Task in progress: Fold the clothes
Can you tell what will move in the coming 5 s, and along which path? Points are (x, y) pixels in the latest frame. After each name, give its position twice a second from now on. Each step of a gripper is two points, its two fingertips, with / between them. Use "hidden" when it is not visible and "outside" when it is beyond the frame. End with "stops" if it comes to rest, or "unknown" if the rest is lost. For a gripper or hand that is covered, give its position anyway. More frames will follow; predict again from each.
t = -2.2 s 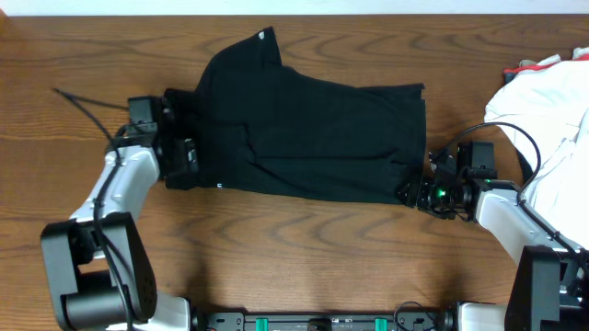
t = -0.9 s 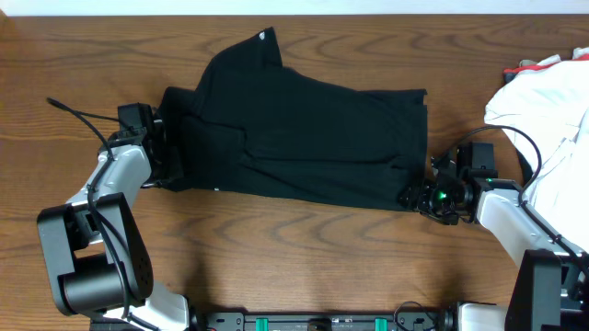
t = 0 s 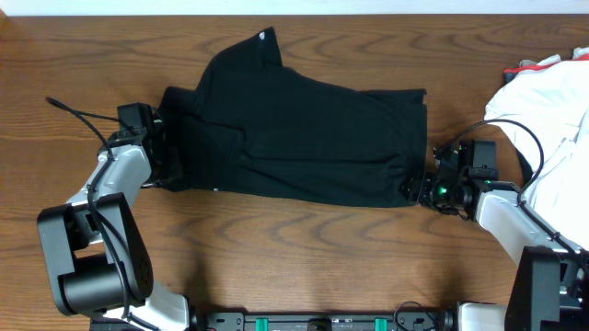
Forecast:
robot's left gripper: (162, 172)/(163, 172) (162, 172)/(163, 171) (162, 171)/(163, 171) (162, 171)/(163, 171) (162, 171)/(163, 171) (162, 172)/(163, 171) (162, 172)/(164, 172) (143, 166)/(172, 161) (148, 164)/(177, 159) stops
robot's right gripper: (402, 188)/(420, 195) (403, 192)/(416, 196) (406, 175)/(421, 179) (398, 179)/(413, 182) (393, 182)/(405, 184) (403, 185)/(405, 185) (410, 181)/(417, 183) (407, 170)/(416, 172) (377, 173)/(394, 174) (383, 170)/(388, 171) (376, 162)/(396, 164)

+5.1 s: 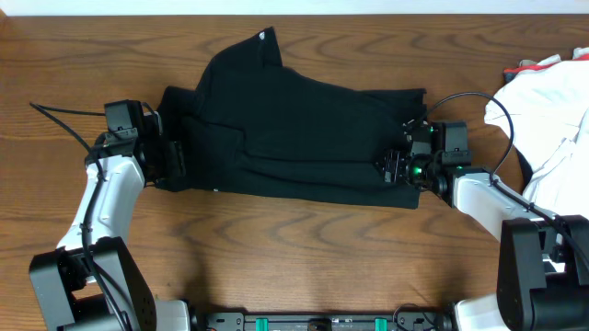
robot's left gripper: (150, 167)/(179, 161) (150, 167)/(179, 161) (150, 167)/(179, 161) (151, 166)/(180, 161) (151, 166)/(180, 161) (151, 166)/(180, 161) (187, 148)/(214, 148) (175, 142)/(205, 141) (164, 50)/(198, 50) (197, 16)/(224, 17) (203, 69)/(228, 68)
robot's right gripper: (375, 162)/(395, 164) (376, 164)/(389, 165) (388, 156)/(388, 156) (381, 163)/(394, 166) (388, 160)/(388, 160) (392, 155)/(406, 158) (389, 167)/(409, 171) (398, 148)/(419, 153) (414, 77)/(438, 81) (401, 89)/(422, 97) (400, 115)/(422, 123)

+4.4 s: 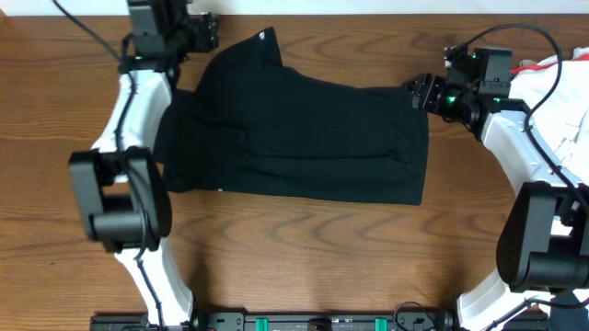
black t-shirt: (289, 133) (289, 133) (289, 133) (289, 133) (289, 133) (289, 133) (288, 134) (286, 142) (287, 163) (289, 173) (289, 173)
robot's left gripper: (190, 15)/(218, 16) (212, 64)/(237, 64) (143, 107)/(175, 99) (154, 175)/(180, 159) (168, 188)/(185, 173) (176, 183)/(178, 182) (178, 186)/(179, 185) (179, 197)/(180, 196) (161, 216)/(162, 215) (150, 227)/(165, 214) (182, 108)/(204, 107)
robot's right gripper: (402, 87)/(423, 95) (400, 112)/(422, 119) (399, 160)/(425, 169) (399, 177)/(430, 188) (394, 194)/(424, 206) (394, 190)/(422, 201) (393, 180)/(414, 193) (406, 194)/(408, 196) (425, 224)/(427, 225) (420, 198)/(454, 213) (410, 160)/(435, 172)

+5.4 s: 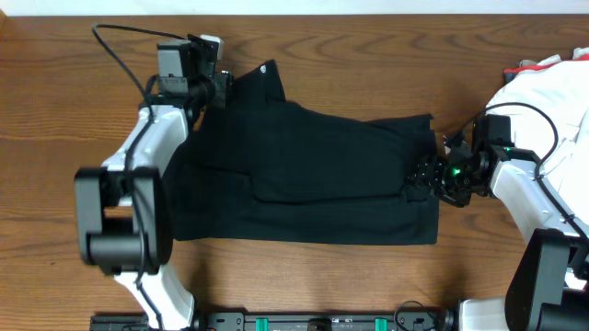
black t-shirt: (289, 173) (289, 173) (289, 173) (293, 178) (296, 182) stops
robot's left gripper: (209, 73)/(230, 77) (220, 88)/(235, 91) (226, 92)/(226, 92) (218, 125)/(219, 125) (208, 131)/(219, 132) (233, 116)/(249, 120) (242, 111)/(243, 112) (235, 118)/(250, 123) (242, 113)/(243, 113) (231, 79)/(238, 81) (241, 117)/(255, 121)
robot's right gripper: (406, 179)/(430, 192) (405, 178)/(430, 191) (410, 170)/(434, 181) (414, 167)/(439, 177) stops

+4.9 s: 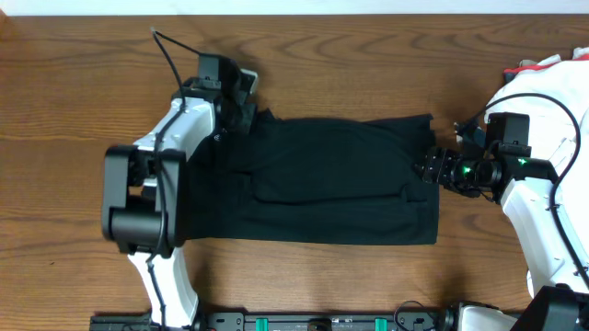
robot's left gripper: (240, 116)/(255, 120) (248, 114)/(249, 114) (244, 74)/(245, 74) (251, 125)/(252, 125) (255, 137)/(269, 144) (248, 136)/(269, 146) (258, 158)/(259, 158) (241, 131)/(242, 132) (223, 129)/(224, 130) (217, 124)/(218, 125) (204, 123)/(205, 123)
robot's right gripper: (414, 165)/(440, 175) (414, 166)/(440, 176) (414, 166)/(440, 176) (414, 164)/(441, 174) (414, 164)/(441, 174) (414, 161)/(442, 171) (415, 153)/(443, 163) (423, 134)/(450, 143) (420, 128)/(438, 137) (415, 117)/(426, 122) (409, 115)/(420, 121)

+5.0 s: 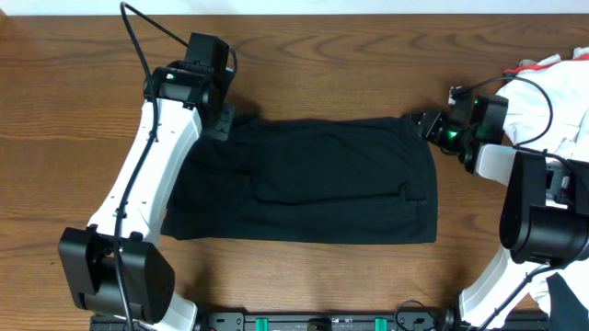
black t-shirt: (299, 181) (299, 181) (299, 181) (299, 181) (299, 184) (298, 190) (298, 190) (298, 190) (298, 190) (297, 191) (295, 195)
robot's left gripper: (204, 123)/(205, 123) (204, 123)/(205, 123) (204, 123)/(205, 123) (202, 121)/(203, 122) (182, 120)/(187, 121) (177, 130)/(195, 134) (204, 150)/(227, 156) (213, 161)/(224, 164) (198, 155)/(199, 155) (177, 143)/(178, 143) (175, 166)/(176, 166)
robot's right gripper: (409, 115)/(420, 121) (411, 112)/(419, 117) (416, 119)/(418, 121) (421, 117)/(421, 117) (434, 117)/(434, 117) (441, 146)/(441, 146) (442, 146)/(442, 146) (442, 146)/(442, 146) (443, 142)/(443, 142) (436, 144)/(436, 144) (432, 179)/(432, 179)

